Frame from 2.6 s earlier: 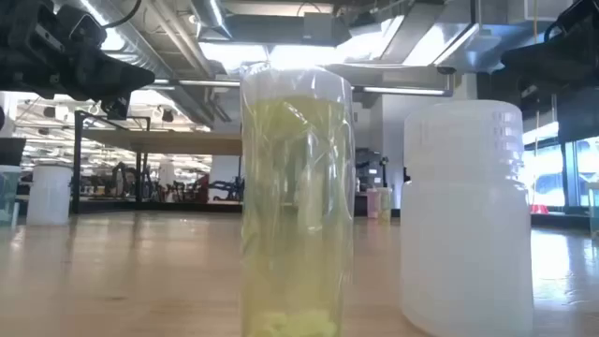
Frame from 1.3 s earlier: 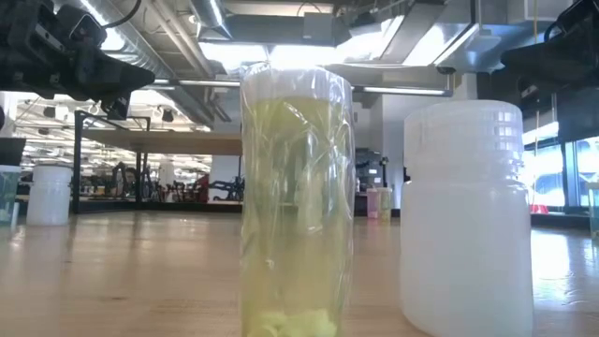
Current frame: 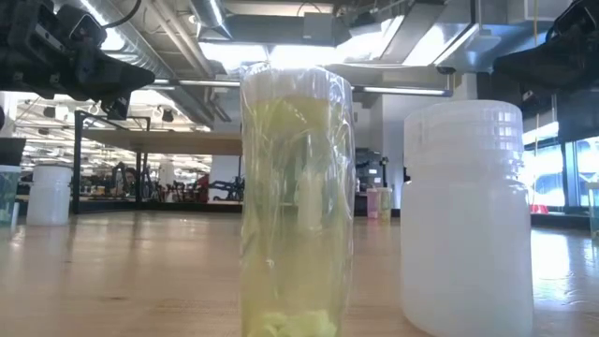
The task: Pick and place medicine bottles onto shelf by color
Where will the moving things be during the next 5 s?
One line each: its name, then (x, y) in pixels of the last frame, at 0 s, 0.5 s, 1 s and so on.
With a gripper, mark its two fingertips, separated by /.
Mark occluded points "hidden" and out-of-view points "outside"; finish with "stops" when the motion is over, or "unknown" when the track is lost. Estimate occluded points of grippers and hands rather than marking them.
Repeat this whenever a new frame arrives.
robot's left gripper: (153, 80)/(153, 80) (153, 80)/(153, 80) (142, 8)/(142, 8) (153, 0)/(153, 0) (143, 20)/(143, 20) (137, 15)/(137, 15) (124, 20)/(124, 20) (111, 45)/(110, 36) (87, 71)/(91, 60) (90, 74)/(94, 63) (91, 75)/(96, 64)
robot's right gripper: (493, 64)/(493, 65) (494, 64)/(493, 65) (494, 64)/(493, 65) (494, 56)/(493, 57) outside outside outside/(489, 0) outside/(488, 0) outside/(488, 0) outside outside

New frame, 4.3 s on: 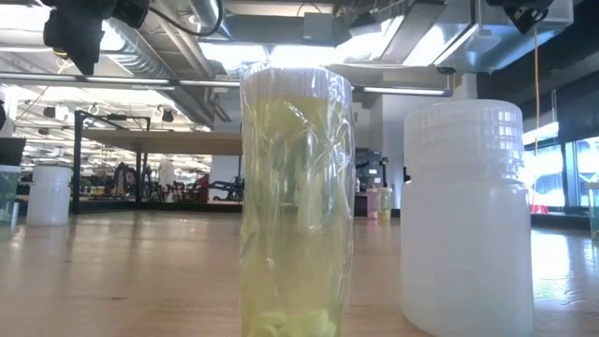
white plastic bottle: (50, 195) (50, 195) (50, 195) (50, 195) (50, 195) (50, 195) (50, 195) (48, 194) (44, 193) (48, 183) (97, 87)
robot's left gripper: (89, 74)/(93, 64) (90, 74)/(95, 64) (91, 75)/(96, 64) (87, 75)/(91, 64) (73, 98)/(76, 81) (62, 146)/(59, 137) (54, 182)/(51, 177) (55, 189)/(54, 187) (54, 188)/(53, 186) (55, 173)/(53, 169) (104, 80)/(105, 70)
robot's right gripper: outside/(488, 0) outside stops

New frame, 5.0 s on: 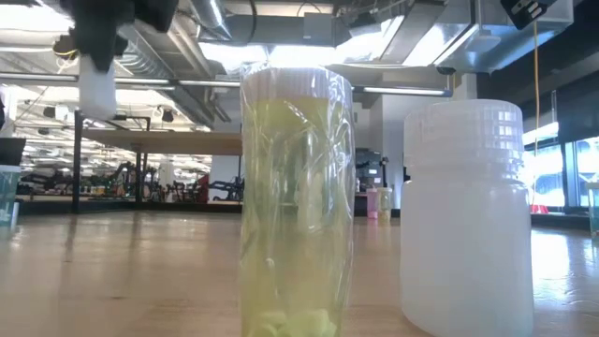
white plastic bottle: (97, 87) (135, 44) (141, 64) (147, 83) (153, 103) (154, 107) (155, 111) (155, 112) (155, 116) (155, 118) (156, 124)
robot's left gripper: (104, 80)/(105, 70) (137, 41)/(143, 34) (159, 58)/(166, 55) (158, 87)/(166, 87) (150, 100)/(158, 100) (154, 107)/(163, 107) (153, 109)/(162, 110) (151, 109)/(161, 109) (150, 113)/(160, 114) (152, 116)/(162, 116) (154, 121)/(164, 122)
robot's right gripper: outside outside (468, 11)/(468, 12) (465, 14)/(465, 14) (469, 11)/(469, 11) stops

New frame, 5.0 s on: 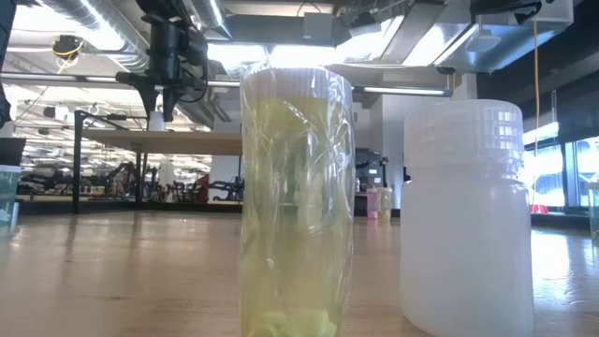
robot's left gripper: (154, 121)/(164, 122) (150, 121)/(164, 123) (147, 121)/(165, 123) (151, 95)/(169, 96) (166, 35)/(177, 29) outside (79, 30)/(66, 4) (31, 71)/(16, 50) (38, 91)/(23, 70) (11, 121)/(2, 108) (13, 147)/(15, 141)
robot's right gripper: (470, 10)/(470, 11) (470, 10)/(470, 11) (470, 10)/(470, 11) (470, 10)/(470, 11) (470, 10)/(470, 11) (470, 10)/(470, 11) (470, 10)/(470, 11) (470, 10)/(470, 11) (470, 10)/(470, 11) outside outside

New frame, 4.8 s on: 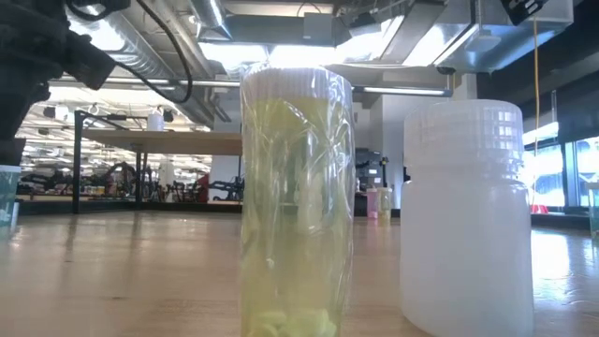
teal pill bottle: (3, 198) (3, 198) (3, 198) (3, 198) (3, 198) (3, 198) (2, 195) (24, 149) (96, 63) (168, 43) (189, 77)
robot's left gripper: (1, 140)/(2, 131) (27, 148)/(29, 144) (14, 161)/(10, 156) (16, 167)/(13, 164) (6, 176)/(2, 178) (8, 177)/(4, 179) (6, 177)/(5, 178) (27, 139)/(27, 136) (97, 38)/(100, 30) (184, 30)/(186, 24) (187, 78)/(190, 77)

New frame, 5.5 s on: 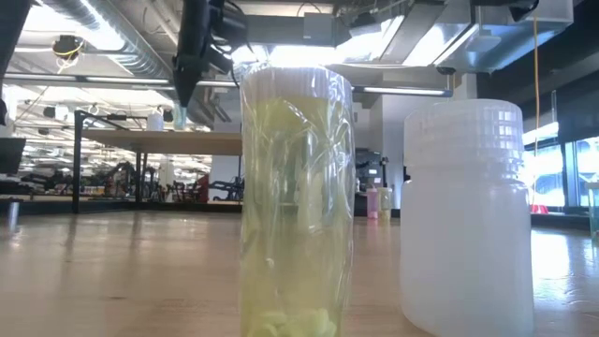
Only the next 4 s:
teal pill bottle: (181, 114) (188, 119) (185, 120) (185, 121) (181, 125) stops
robot's left gripper: (183, 107)/(184, 108) (190, 112)/(190, 113) (187, 113)/(188, 114) (185, 116)/(186, 116) (183, 122)/(183, 122) stops

